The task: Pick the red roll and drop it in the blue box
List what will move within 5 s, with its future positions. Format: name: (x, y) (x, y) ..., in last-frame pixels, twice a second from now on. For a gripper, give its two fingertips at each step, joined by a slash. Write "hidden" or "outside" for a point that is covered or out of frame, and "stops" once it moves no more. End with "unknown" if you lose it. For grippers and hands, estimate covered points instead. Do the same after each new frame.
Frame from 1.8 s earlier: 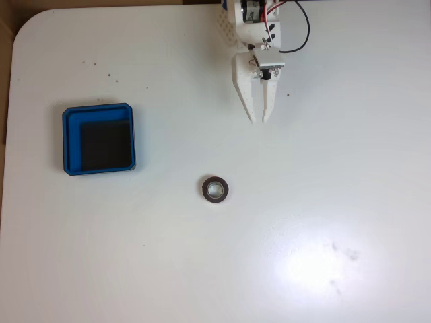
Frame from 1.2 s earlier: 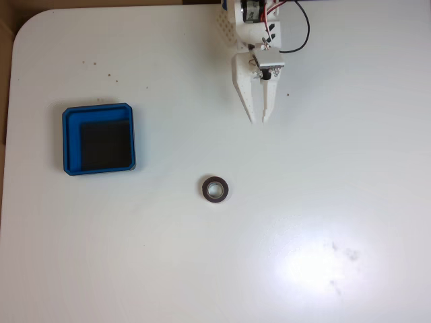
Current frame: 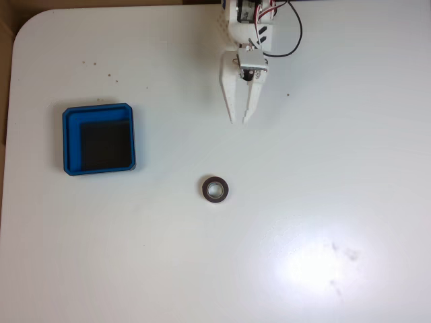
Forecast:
gripper: (238, 122)/(239, 122) (223, 120)/(224, 121) (223, 123)/(224, 124) (221, 134)/(222, 134) (216, 168)/(217, 168) (214, 187)/(215, 188) (209, 195)/(210, 196) (213, 196)/(218, 199) (213, 196)/(227, 205) (214, 193)/(227, 202) (215, 191)/(228, 200)

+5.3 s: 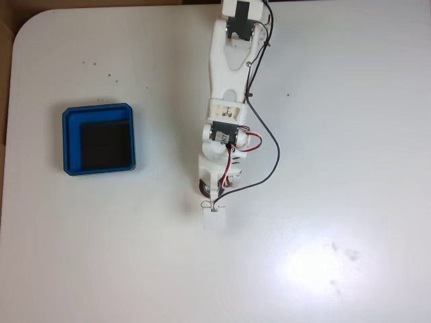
red tape roll: (211, 186) (207, 184) (203, 187) (165, 167) (126, 146) (98, 131) (110, 134) (114, 135) stops
gripper: (215, 191)/(228, 200) (215, 191)/(216, 191) (212, 195)/(213, 195) (148, 175)/(148, 176) (99, 139)/(100, 140) (98, 137)/(98, 138) (94, 134)/(95, 138) (90, 128)/(91, 133) (128, 109)/(131, 113) (153, 104)/(157, 107) (183, 108)/(188, 110)

